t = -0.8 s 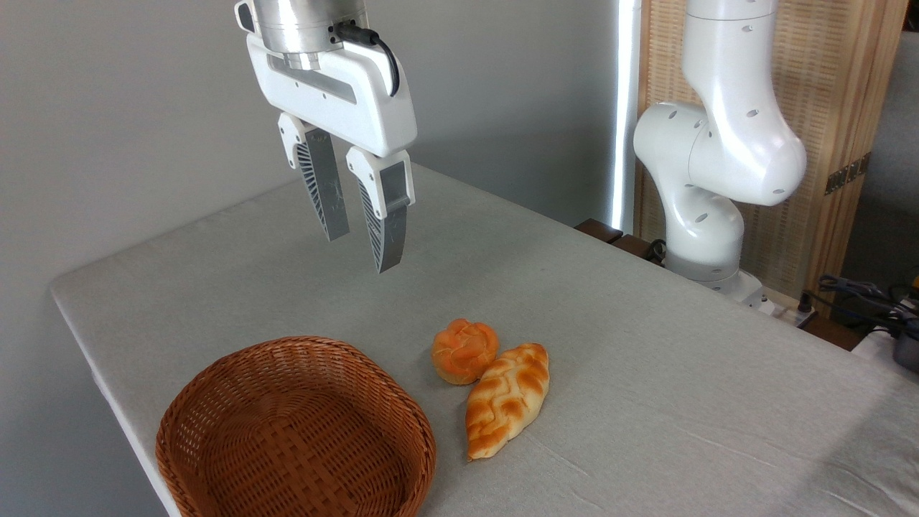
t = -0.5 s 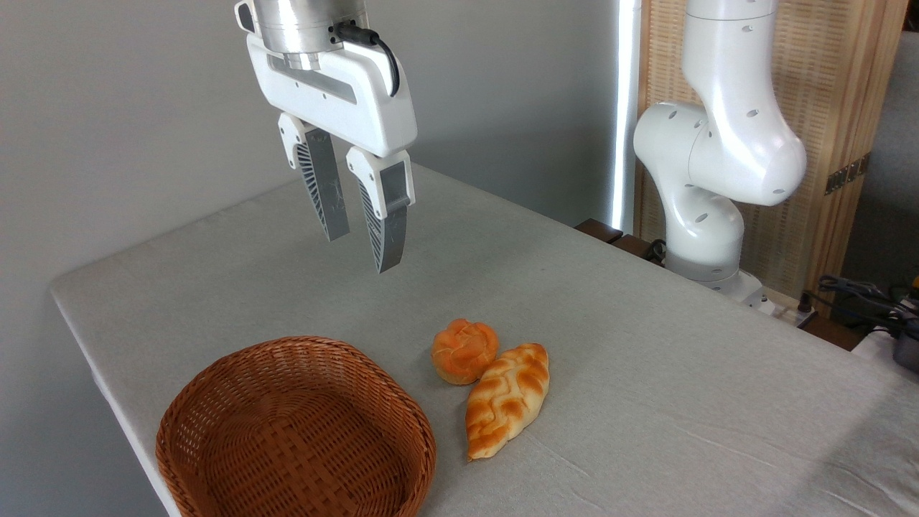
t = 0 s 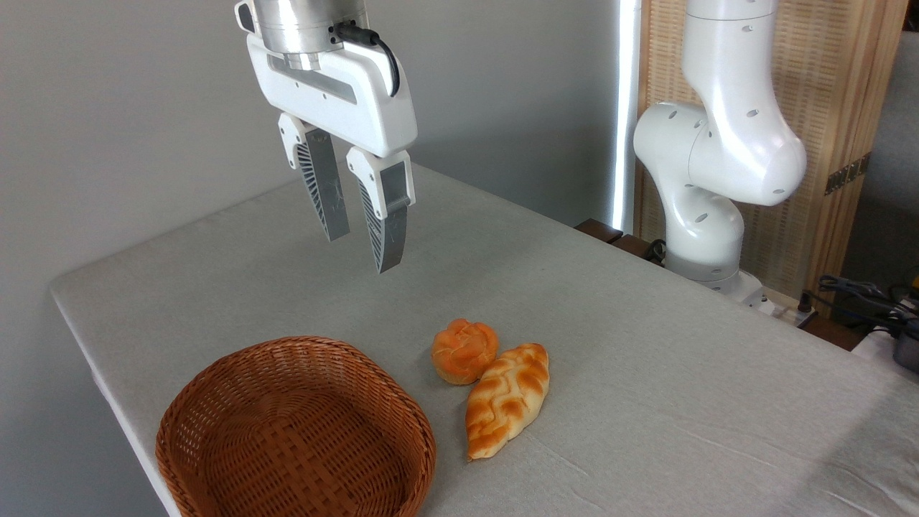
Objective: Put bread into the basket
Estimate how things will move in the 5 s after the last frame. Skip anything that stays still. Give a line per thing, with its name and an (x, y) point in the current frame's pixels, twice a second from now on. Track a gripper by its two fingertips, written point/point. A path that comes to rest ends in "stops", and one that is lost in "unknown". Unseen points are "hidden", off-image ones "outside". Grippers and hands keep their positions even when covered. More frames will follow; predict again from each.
round orange bread roll: (465, 352) (465, 352) (465, 352) (465, 352) (454, 355) (397, 361) (340, 368) (302, 379) (277, 392) stops
white gripper with gray fingers: (339, 237)/(389, 269) (378, 261)/(427, 293) (410, 299)/(457, 331) (438, 330)/(481, 362) (433, 337)/(470, 364) (381, 343)/(410, 366) (329, 348)/(349, 368) (293, 359)/(311, 381) (267, 373)/(287, 401) (309, 309)/(345, 338) (342, 257)/(391, 289)

